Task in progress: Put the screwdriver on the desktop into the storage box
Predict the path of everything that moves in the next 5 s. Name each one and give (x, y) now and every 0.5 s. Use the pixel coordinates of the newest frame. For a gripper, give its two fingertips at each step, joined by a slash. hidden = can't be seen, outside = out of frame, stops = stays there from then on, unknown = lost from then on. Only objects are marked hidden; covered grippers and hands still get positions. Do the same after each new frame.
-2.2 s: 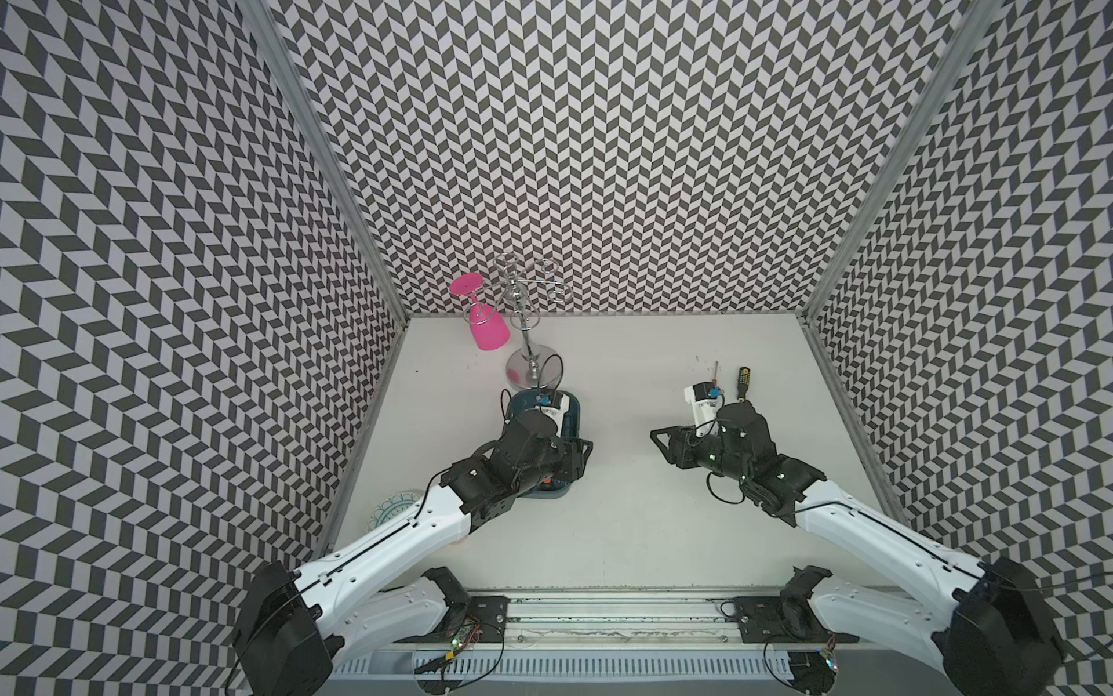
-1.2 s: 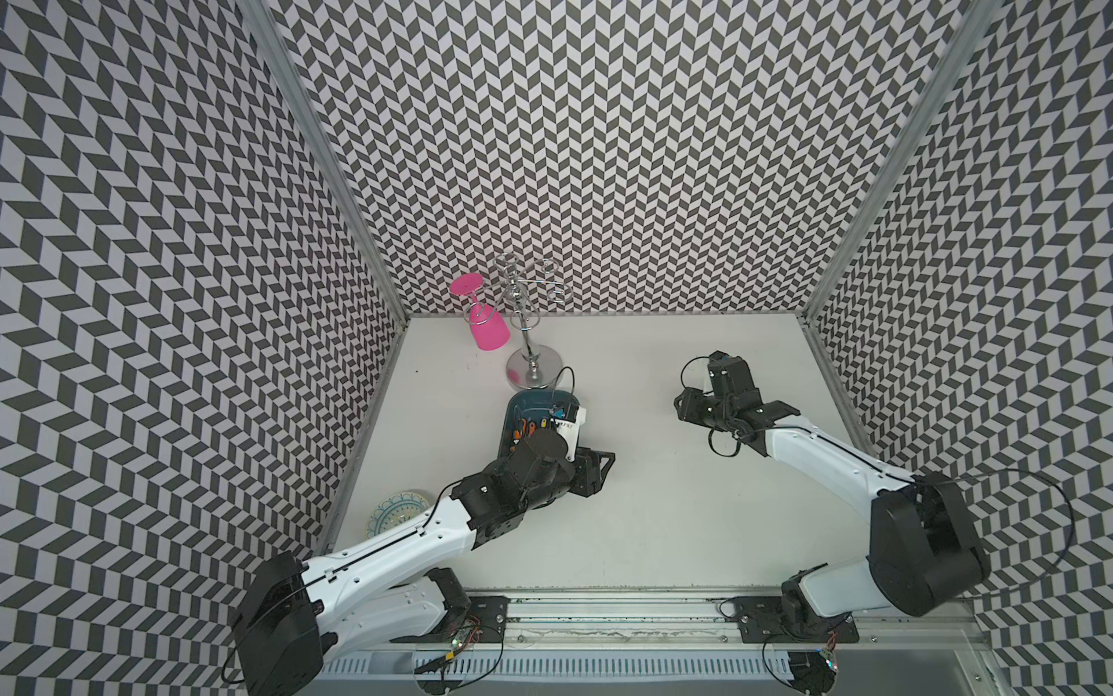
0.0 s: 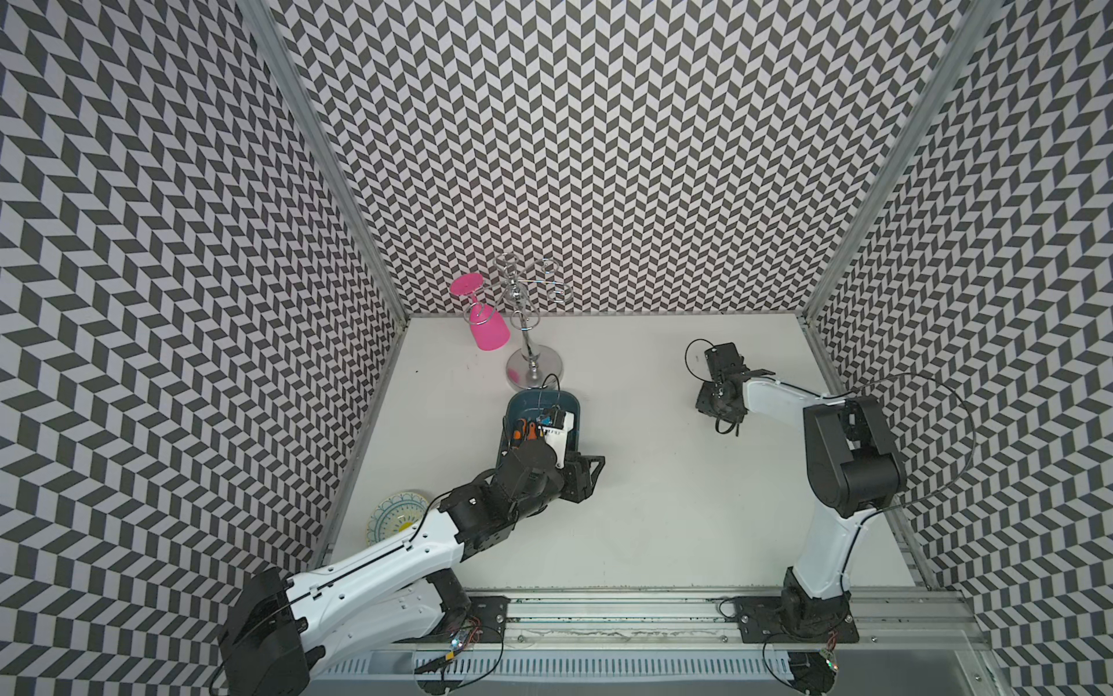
red and blue screwdriver: hidden hidden (706, 386) (689, 396) (667, 409) (645, 421) (642, 414) (635, 414) (635, 414) (620, 415) (576, 419)
robot's left gripper: (581, 456)/(604, 460) (580, 456)/(603, 460) (577, 452)/(602, 456) (579, 436)/(605, 438) (588, 426)/(613, 428) (604, 418)/(628, 420) (624, 430)/(643, 434) (638, 439)/(650, 442) (642, 439)/(648, 440) (628, 440)/(635, 442) (577, 440)/(585, 440)
robot's right gripper: (708, 404)/(723, 410) (707, 407)/(713, 409) (701, 410)/(707, 413) (683, 418)/(689, 419) (666, 441)/(671, 442) (649, 460)/(653, 458) (644, 456)/(647, 455) (639, 459)/(642, 457) stops

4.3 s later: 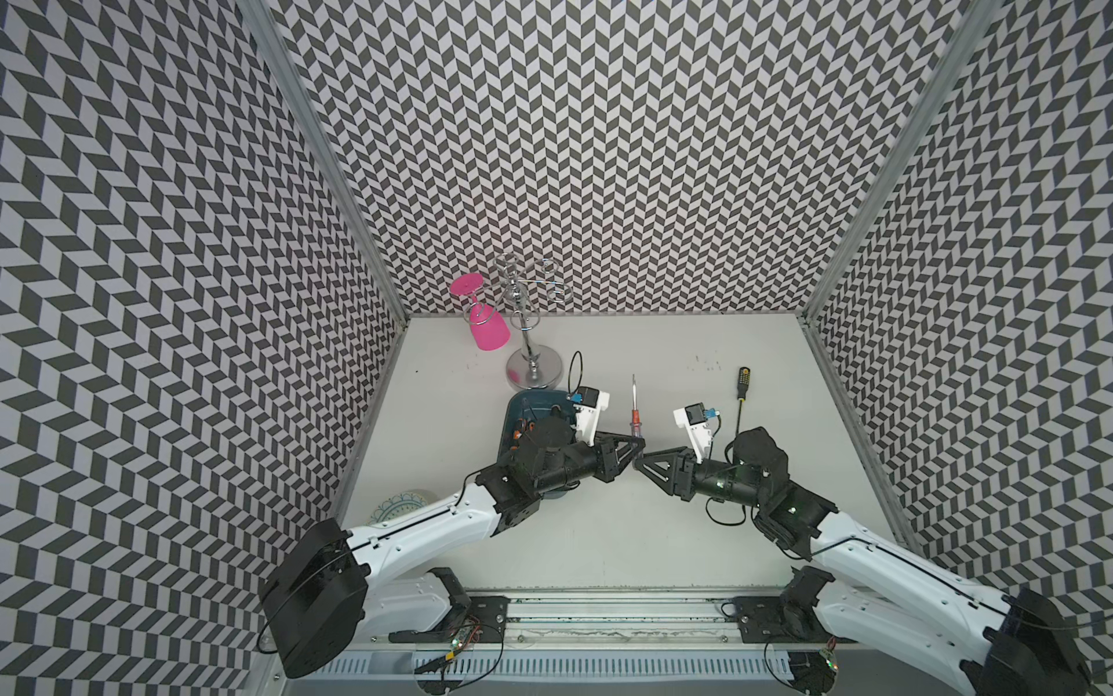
red and blue screwdriver: (635, 414) (591, 418) (567, 419) hidden hidden hidden (567, 438) stops
robot's left gripper: (638, 442)/(644, 443) (595, 438)/(602, 439) (553, 449)/(561, 449) (545, 451)/(554, 451) (555, 452)/(563, 452) (549, 449)/(567, 450) (547, 438)/(567, 438) (553, 444)/(574, 444) (567, 454)/(587, 456) (571, 468)/(590, 470) (570, 471)/(588, 474)
robot's right gripper: (635, 464)/(641, 460) (636, 466)/(643, 462) (636, 470)/(644, 466) (636, 472)/(644, 469) (637, 473)/(645, 470) (636, 473)/(645, 470) (636, 468)/(644, 466) (658, 420)/(674, 421) (697, 396)/(713, 403) (725, 382)/(740, 391) (741, 383)/(755, 392)

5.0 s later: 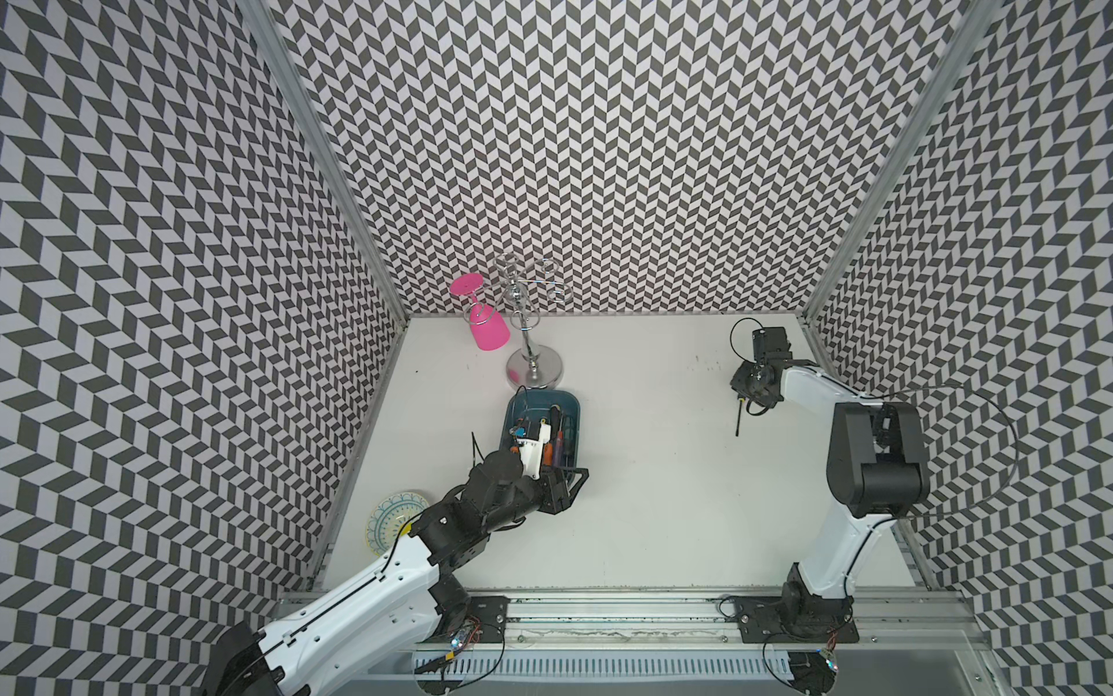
black and yellow screwdriver: (741, 397) (741, 398) (726, 394) (687, 392) (639, 426) (616, 446) (605, 450) (579, 434) (561, 424) (552, 430) (548, 433)
robot's left gripper: (570, 471)/(588, 474) (570, 474)/(588, 476) (570, 474)/(589, 476) (573, 442)/(595, 443) (581, 429)/(605, 430) (601, 428)/(618, 432) (608, 429)/(616, 430) (578, 411)/(589, 411) (541, 414)/(553, 415) (542, 419)/(553, 420) (534, 418)/(560, 421)
robot's right gripper: (741, 383)/(755, 392) (739, 391)/(748, 396) (730, 395)/(736, 398) (681, 382)/(687, 384) (631, 422)/(635, 422) (610, 442)/(612, 441) (603, 450)/(606, 447) (613, 465)/(620, 460) (621, 472)/(629, 468) stops

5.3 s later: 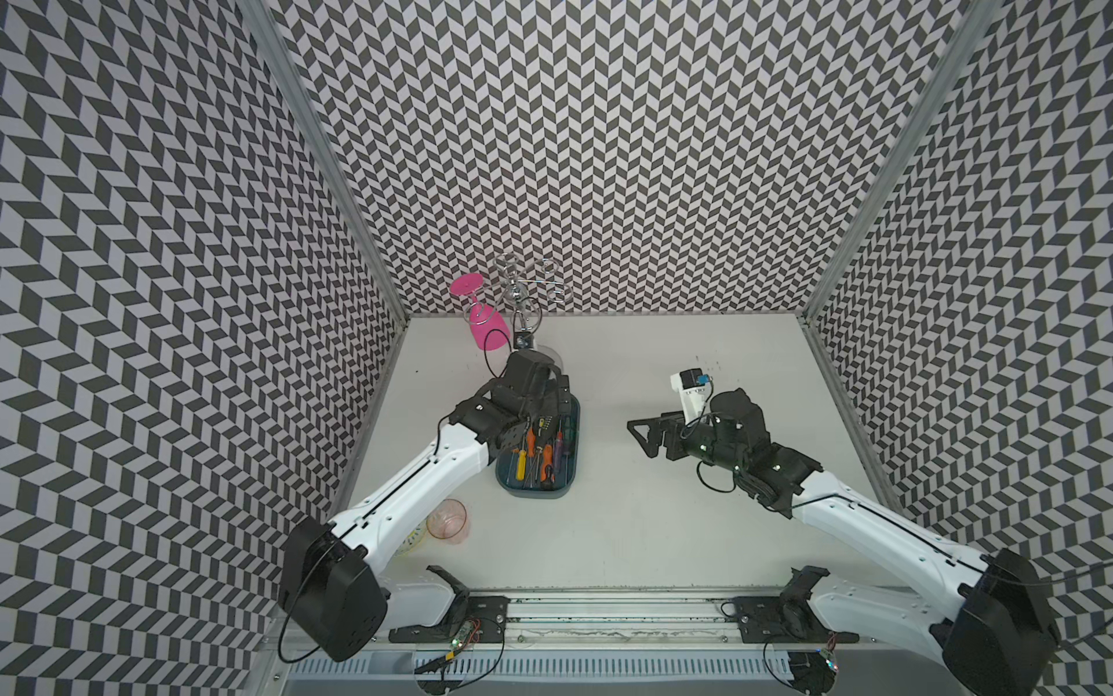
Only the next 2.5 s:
robot's left gripper: (514, 386)/(560, 383) (447, 378)/(494, 363) (407, 415)/(450, 396) (415, 417)/(458, 401) (435, 407)/(478, 398) (436, 403)/(480, 395)
robot's right gripper: (630, 423)/(662, 417) (707, 364)/(752, 376) (768, 382)/(814, 404) (763, 412)/(810, 429) (750, 397)/(796, 408) (749, 393)/(795, 402)

